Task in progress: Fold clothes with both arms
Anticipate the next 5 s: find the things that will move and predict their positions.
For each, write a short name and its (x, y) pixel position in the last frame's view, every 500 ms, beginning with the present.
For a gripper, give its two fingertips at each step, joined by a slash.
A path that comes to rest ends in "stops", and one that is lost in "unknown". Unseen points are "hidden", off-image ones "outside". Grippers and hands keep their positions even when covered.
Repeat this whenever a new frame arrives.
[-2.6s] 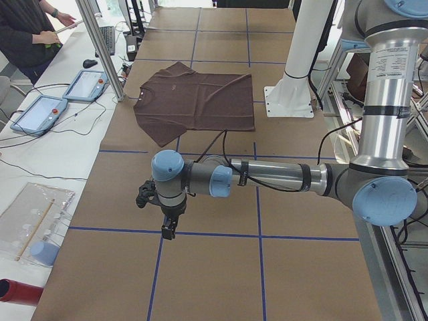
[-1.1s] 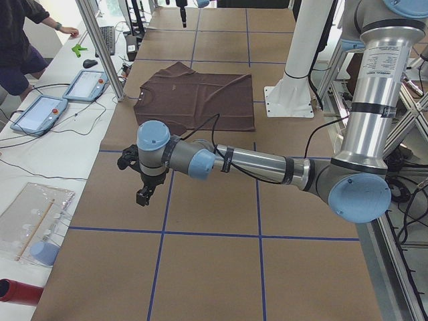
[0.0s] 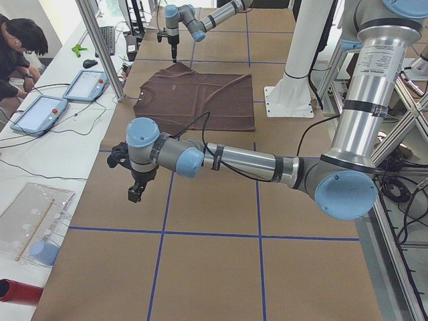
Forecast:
robot's left gripper: (138, 199)/(151, 180) (138, 199)/(151, 179) (138, 198)/(151, 178) (136, 195)/(149, 176) (134, 194)/(148, 175) (134, 193)/(147, 174) (133, 193)/(147, 174) (131, 191)/(145, 172) (130, 167)/(140, 149) (147, 145)/(152, 129) (158, 143)/(160, 129)
robot's right gripper: (176, 64)/(177, 57) (179, 66)/(179, 59) (180, 67)/(180, 61) (180, 66)/(180, 63) (179, 65)/(179, 65) (170, 65)/(170, 65) (169, 74)/(169, 74) (171, 80)/(169, 75) (173, 76)/(173, 69) (181, 55)/(183, 48) (184, 49)/(186, 44)

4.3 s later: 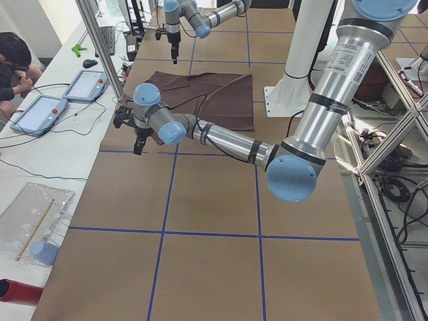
robot's left gripper: (139, 153)/(146, 136) (155, 141)/(158, 126) (160, 144)/(161, 131) (160, 146)/(162, 134) (160, 148)/(161, 136) (160, 148)/(161, 138) (160, 147)/(161, 140) (160, 142)/(160, 142) (160, 128)/(160, 128) (161, 105)/(161, 105) (165, 100)/(165, 100)
robot's right gripper: (177, 65)/(178, 58) (183, 50)/(186, 44) stops

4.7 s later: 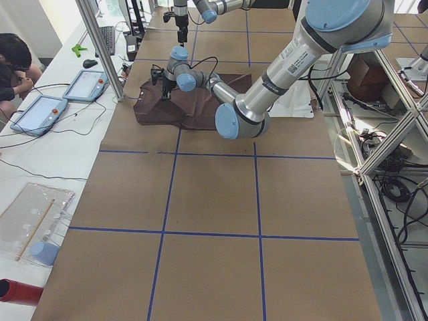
robot's left gripper: (163, 101)/(163, 101) (167, 100)/(167, 100) (171, 100)/(170, 89) (182, 106)/(184, 94) (190, 111)/(193, 99) (191, 111)/(194, 98) stops
robot's right gripper: (183, 50)/(187, 44) (183, 50)/(187, 44) (185, 51)/(189, 45) (205, 57)/(208, 51) (225, 68)/(228, 62) (238, 77)/(241, 70) (245, 77)/(248, 70) (248, 77)/(250, 70) (249, 79)/(251, 72) (250, 77)/(251, 76) (249, 75)/(249, 75)

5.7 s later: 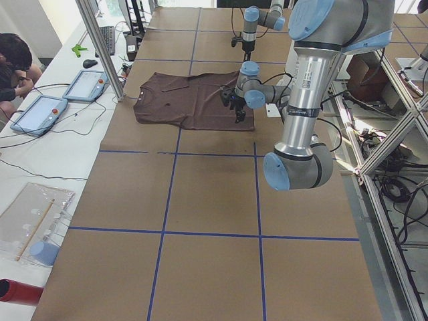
brown T-shirt: (195, 101) (195, 101) (195, 101) (195, 101) (196, 101) (196, 101) (197, 101) (198, 100) (203, 101) (208, 101) (209, 102)
robot's left gripper: (237, 123)/(232, 111) (255, 128)/(248, 117) (255, 132)/(249, 121) (255, 134)/(249, 125) (253, 132)/(249, 126) (252, 131)/(250, 127) (251, 129)/(250, 128) (253, 121)/(253, 121) (269, 106)/(269, 106) (275, 97)/(274, 97) (255, 96)/(255, 96)
robot's right gripper: (247, 71)/(247, 71) (247, 71)/(247, 71) (247, 72)/(247, 72) (247, 72)/(247, 71) (247, 71)/(247, 71) (247, 70)/(247, 70) (247, 70)/(247, 70) (247, 67)/(247, 66) (257, 57)/(257, 57) (260, 54)/(260, 54) (241, 53)/(241, 53)

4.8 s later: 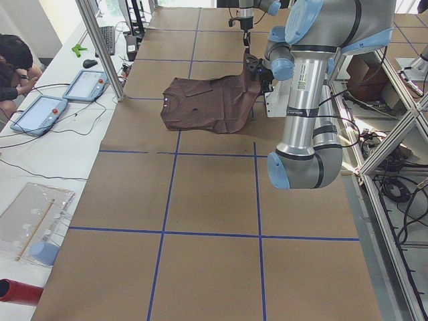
brown T-shirt: (211, 102) (205, 103) (201, 104) (198, 105) (195, 105) (194, 105) stops
robot's left gripper: (262, 95)/(262, 95) (239, 100)/(239, 100) (212, 105)/(212, 105) (192, 116)/(192, 116) (182, 122)/(182, 122) (179, 120)/(179, 119) (175, 120)/(175, 120) (170, 121)/(170, 121) (170, 121)/(170, 121) (170, 120)/(170, 120) (171, 123)/(170, 112)
robot's right gripper: (249, 54)/(249, 54) (224, 54)/(224, 54) (208, 59)/(208, 59) (195, 61)/(195, 61) (185, 62)/(186, 62) (183, 64)/(183, 64) (182, 65)/(182, 65) (181, 66)/(181, 66) (178, 65)/(178, 64) (177, 66)/(179, 65) (176, 66)/(182, 62)

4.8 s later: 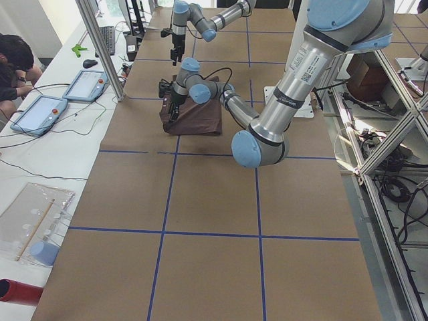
brown T-shirt: (192, 108) (192, 108) (192, 108) (192, 108) (192, 108) (199, 102) (215, 88) (228, 82) stops
robot's left gripper: (170, 122)/(170, 115) (172, 120)/(172, 108) (174, 115)/(173, 103) (174, 114)/(173, 102) (174, 114)/(173, 102) (174, 113)/(173, 101) (175, 112)/(174, 100) (177, 110)/(176, 98) (202, 108)/(199, 95) (228, 109)/(222, 98) (241, 110)/(234, 101)
robot's right gripper: (176, 67)/(180, 64) (190, 68)/(195, 64) (208, 76)/(211, 71) (212, 80)/(215, 75) (215, 79)/(215, 79) (219, 75)/(219, 75) (243, 65)/(243, 65) (261, 62)/(261, 61) (250, 55)/(251, 51) (235, 48)/(238, 45) (232, 46)/(235, 44)

